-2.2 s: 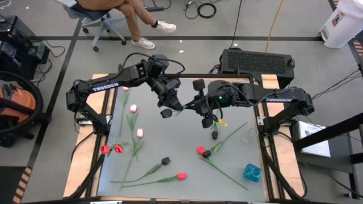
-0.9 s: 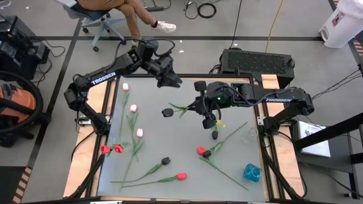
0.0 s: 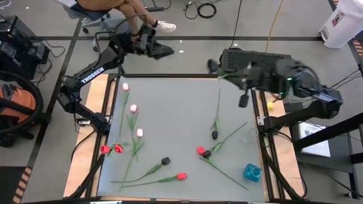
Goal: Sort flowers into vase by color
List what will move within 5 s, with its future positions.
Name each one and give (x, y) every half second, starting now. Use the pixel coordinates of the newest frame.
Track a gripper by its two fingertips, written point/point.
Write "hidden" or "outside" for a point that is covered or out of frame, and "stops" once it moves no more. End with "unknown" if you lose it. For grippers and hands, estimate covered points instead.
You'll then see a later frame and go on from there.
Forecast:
black tulip: (228, 74) (261, 62) (284, 60) (292, 66) (283, 73) (264, 82) (264, 88) (260, 99) (257, 103) (254, 104) (251, 104)
robot's left gripper: (173, 53)/(171, 50) (170, 48)/(167, 46) (170, 48)/(167, 46) (170, 45)/(168, 44) (170, 43)/(168, 42) stops
robot's right gripper: (224, 75)/(224, 75) (259, 62)/(259, 62) (279, 66)/(279, 66) (287, 70)/(287, 70) (277, 78)/(277, 78) (260, 86)/(260, 86) (260, 93)/(260, 93) (258, 105)/(258, 105) (255, 109)/(255, 109) (255, 108)/(255, 108) (253, 105)/(253, 105)

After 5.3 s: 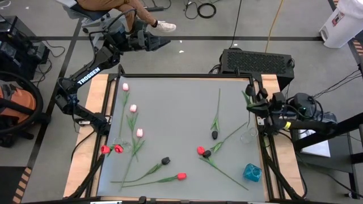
black tulip: (249, 105) (251, 103) (253, 102) (253, 103) (250, 105) (248, 106) (248, 106) (247, 117) (245, 125) stops
robot's left gripper: (170, 41)/(169, 40) (170, 42)/(169, 40) (170, 42)/(169, 40) (170, 42)/(169, 41) (171, 43)/(170, 42) (171, 43)/(170, 42) (171, 43)/(170, 42) (171, 43)/(170, 42) (171, 43)/(170, 42) (173, 46)/(171, 45) (177, 56)/(174, 57)
robot's right gripper: (246, 108)/(246, 108) (247, 108)/(247, 108) (247, 107)/(247, 107) (250, 108)/(250, 108) (248, 111)/(248, 111) (248, 111)/(248, 111) (248, 112)/(247, 110) (248, 114)/(246, 110) (251, 112)/(248, 106) (258, 106)/(253, 100) (260, 101)/(255, 95)

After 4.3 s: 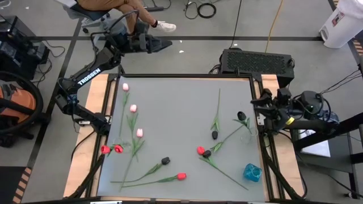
robot's left gripper: (172, 45)/(171, 44) (175, 52)/(173, 52) (179, 65)/(175, 66) (174, 69)/(171, 72) (175, 77)/(175, 83) stops
robot's right gripper: (254, 109)/(250, 103) (261, 101)/(257, 95) (258, 102)/(254, 96) (257, 102)/(254, 96) (257, 100)/(253, 95) (246, 98)/(244, 94) (259, 82)/(258, 77) (252, 82)/(255, 75) (248, 70)/(254, 61) (236, 70)/(238, 62) (228, 70)/(229, 63)

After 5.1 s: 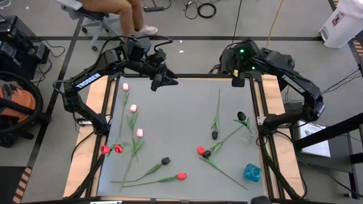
robot's right gripper: (227, 72)/(227, 65) (224, 81)/(222, 75) (219, 91)/(215, 86) (217, 101)/(213, 96) (220, 113)/(215, 108) (217, 120)/(212, 116) (217, 122)/(212, 118) (218, 123)/(213, 119) (218, 121)/(213, 117) (218, 120)/(213, 117) (217, 119)/(216, 119)

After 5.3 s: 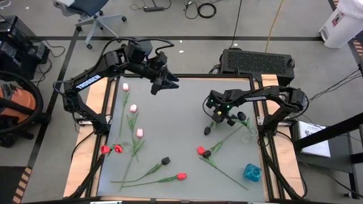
black tulip: (217, 118) (217, 111) (218, 96) (229, 82) (243, 72) (258, 73) (263, 85) (266, 96) (273, 100) (267, 104) (261, 105)
robot's left gripper: (178, 81)/(178, 87) (178, 81)/(178, 87) (178, 81)/(178, 87) (178, 81)/(178, 87) (178, 81)/(178, 87) (178, 80)/(178, 86) (177, 76)/(178, 82) (175, 71)/(179, 75) stops
robot's right gripper: (216, 117)/(216, 117) (216, 110)/(216, 109) (216, 95)/(216, 95) (229, 79)/(229, 79) (242, 68)/(242, 68) (257, 74)/(257, 74) (260, 84)/(260, 84) (263, 99)/(263, 99) (270, 105)/(270, 105) (266, 104)/(266, 104) (258, 107)/(258, 107)

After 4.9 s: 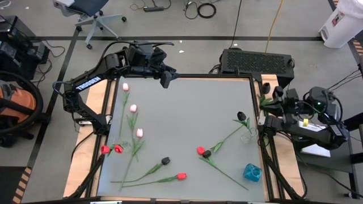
black tulip: (261, 104) (258, 106) (256, 110) (254, 117) (252, 119) (249, 121) stops
robot's left gripper: (175, 71)/(179, 76) (175, 71)/(179, 76) (175, 71)/(179, 76) (175, 71)/(179, 76) (175, 71)/(179, 76) (175, 71)/(179, 76) (175, 71)/(179, 76) (176, 72)/(180, 77) (167, 90)/(171, 95) (160, 102)/(165, 107) (156, 118)/(161, 123)
robot's right gripper: (258, 107)/(258, 107) (256, 109)/(255, 109) (255, 113)/(255, 113) (256, 118)/(255, 114) (256, 123)/(254, 115) (267, 113)/(266, 104) (268, 102)/(268, 92) (244, 98)/(246, 89) (242, 89)/(245, 80) (248, 86)/(251, 77) (248, 86)/(252, 77)

